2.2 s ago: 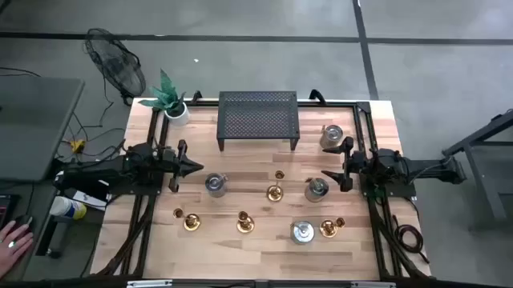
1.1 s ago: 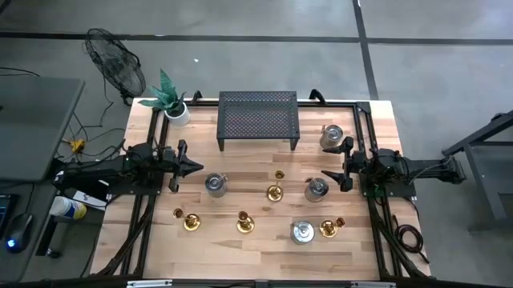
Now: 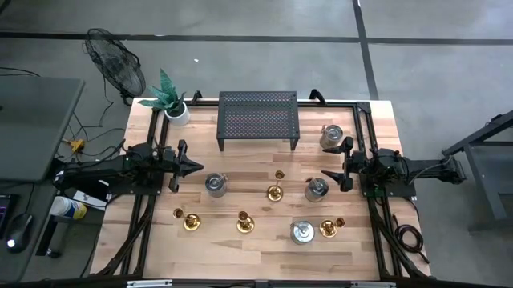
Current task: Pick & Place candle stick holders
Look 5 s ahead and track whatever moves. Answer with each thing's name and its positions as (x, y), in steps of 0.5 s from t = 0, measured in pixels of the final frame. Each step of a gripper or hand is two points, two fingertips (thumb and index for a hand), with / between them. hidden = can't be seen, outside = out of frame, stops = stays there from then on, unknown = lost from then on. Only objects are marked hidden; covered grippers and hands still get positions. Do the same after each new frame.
robot's right gripper: (321, 170)/(322, 151) (321, 170)/(322, 151) (321, 170)/(322, 151) (321, 170)/(322, 151) (321, 169)/(321, 152) (323, 166)/(324, 150) (330, 140)/(342, 130) (332, 141)/(349, 134) (327, 138)/(344, 131) (328, 135)/(345, 129) (327, 133)/(345, 127)

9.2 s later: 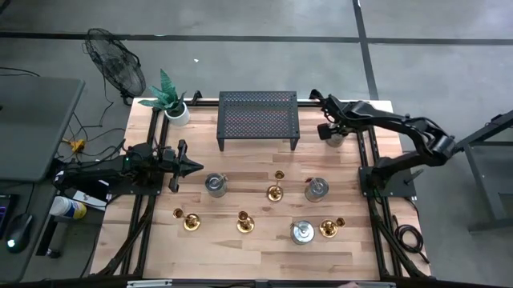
stainless steel mug: (335, 135) (334, 135) (334, 135) (333, 135) (333, 136) (333, 139) (333, 133) (331, 121) (320, 104) (299, 97) (289, 97)
hand on the left: outside outside outside (351, 286)/(364, 286) (351, 286)/(364, 286) (352, 286)/(364, 286) (352, 286)/(366, 286) (353, 286)/(368, 286) (347, 286)/(362, 286) (320, 286)/(334, 286) (304, 286)/(319, 285)
hand on the right: outside outside outside outside outside outside outside outside outside (337, 286)/(340, 270) (325, 285)/(321, 258)
robot's right gripper: (328, 135)/(347, 131) (326, 137)/(344, 132) (325, 138)/(343, 134) (326, 138)/(342, 134) (326, 140)/(341, 136) (326, 143)/(342, 139) (325, 138)/(341, 133) (323, 124)/(338, 117) (311, 112)/(324, 102) (295, 106)/(302, 90) (288, 105)/(286, 87)

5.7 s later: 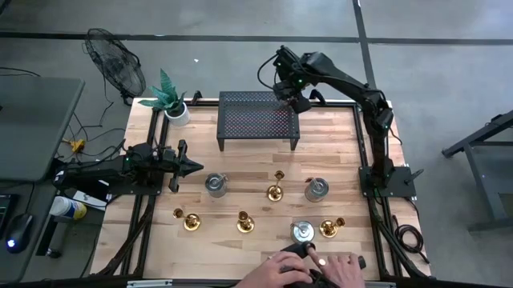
hand on the right: (319, 280)/(309, 248) (317, 276)/(307, 243) (317, 276)/(310, 242) (318, 277)/(312, 244) (318, 278)/(316, 247) (318, 278)/(315, 247) (318, 279)/(312, 247) (319, 280)/(311, 248) (322, 281)/(315, 249) (324, 283)/(319, 250) (325, 283)/(321, 252)
robot's right gripper: (291, 104)/(284, 87) (291, 104)/(283, 89) (290, 104)/(284, 86) (288, 106)/(284, 88) (284, 105)/(285, 87) (283, 105)/(283, 87) (278, 106)/(279, 88) (279, 104)/(280, 86) (282, 103)/(283, 85) stops

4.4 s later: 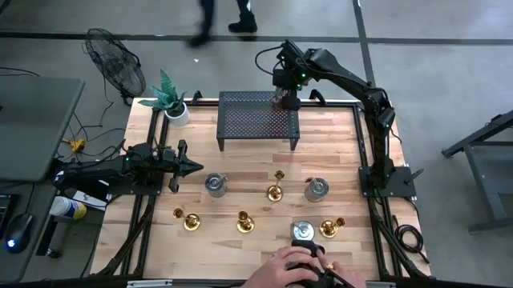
robot's right gripper: (282, 103)/(283, 85) (283, 101)/(286, 83) (282, 101)/(287, 83) (282, 99)/(288, 82) (282, 98)/(288, 81) (283, 93)/(290, 76) (301, 100)/(307, 80) (320, 124)/(327, 104) (332, 150)/(336, 129) (336, 176)/(333, 155) (329, 189)/(327, 169)

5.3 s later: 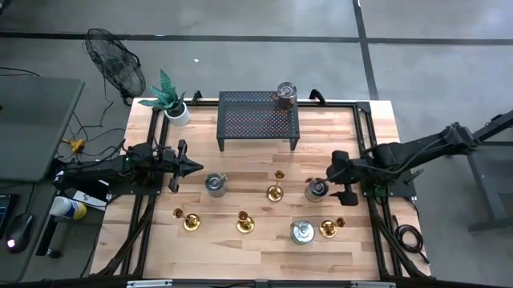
robot's right gripper: (330, 195)/(327, 175) (324, 197)/(320, 177) (322, 198)/(318, 178) (319, 201)/(314, 181) (317, 203)/(313, 184) stops

